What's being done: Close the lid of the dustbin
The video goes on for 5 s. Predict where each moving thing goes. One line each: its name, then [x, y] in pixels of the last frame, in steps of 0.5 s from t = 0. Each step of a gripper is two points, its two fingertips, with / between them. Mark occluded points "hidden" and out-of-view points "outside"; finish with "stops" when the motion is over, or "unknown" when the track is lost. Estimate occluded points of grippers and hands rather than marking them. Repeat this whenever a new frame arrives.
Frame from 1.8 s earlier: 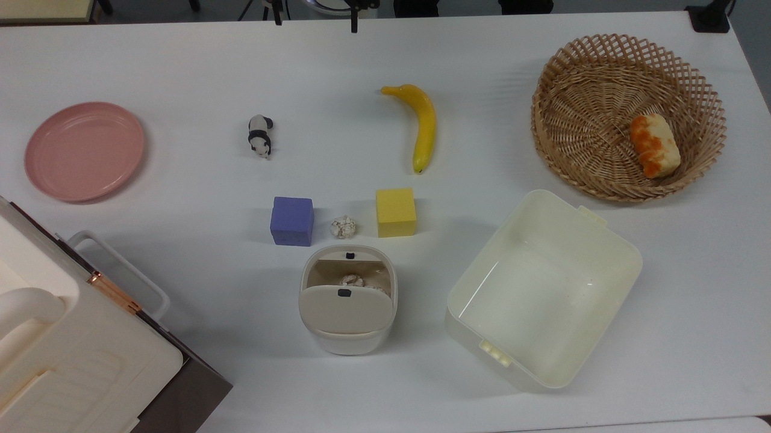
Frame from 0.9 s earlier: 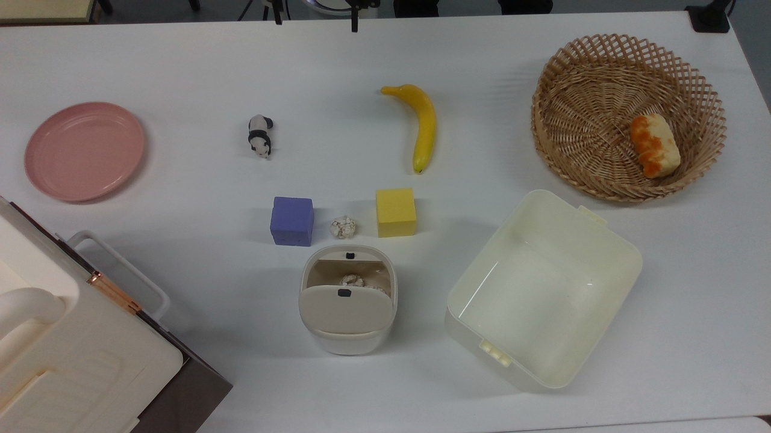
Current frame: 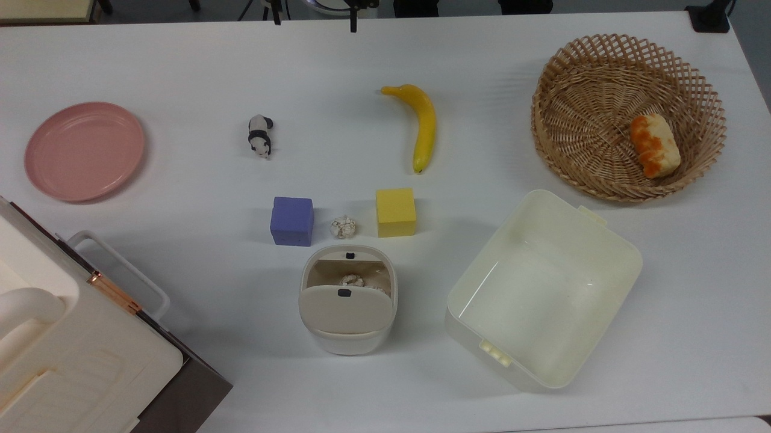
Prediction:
gripper: [285, 25]/[352, 32] [285, 26]/[353, 32] [286, 26]/[354, 31] [298, 34]/[345, 33] [322, 36]/[322, 36] [322, 38]/[322, 38] [322, 82]/[322, 82] [324, 151]/[325, 151] [329, 225]/[330, 225] [344, 285]/[345, 285] [346, 313]/[346, 313]

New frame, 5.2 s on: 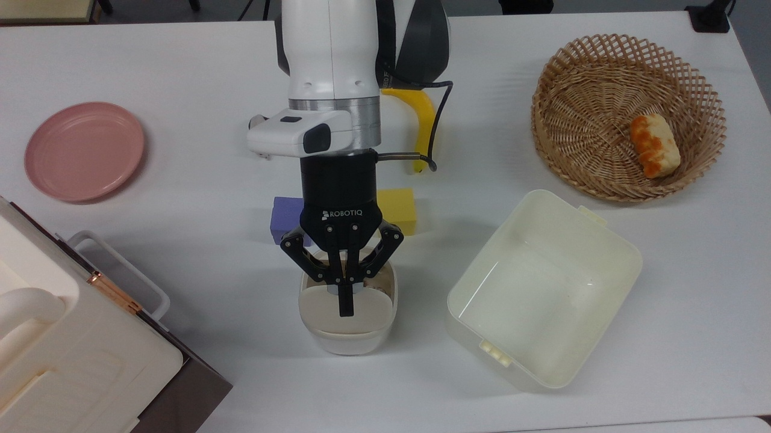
white dustbin lid: [346, 309] [347, 298] [348, 293] stops
gripper: [345, 314]/[346, 314] [342, 298]/[342, 298] [346, 280]/[347, 280] [357, 280]/[358, 280] [354, 271]/[355, 271] [342, 226]/[343, 226] [333, 154]/[334, 154] [321, 83]/[333, 83] [293, 60]/[348, 62] [291, 29]/[358, 31] [295, 24]/[361, 24]

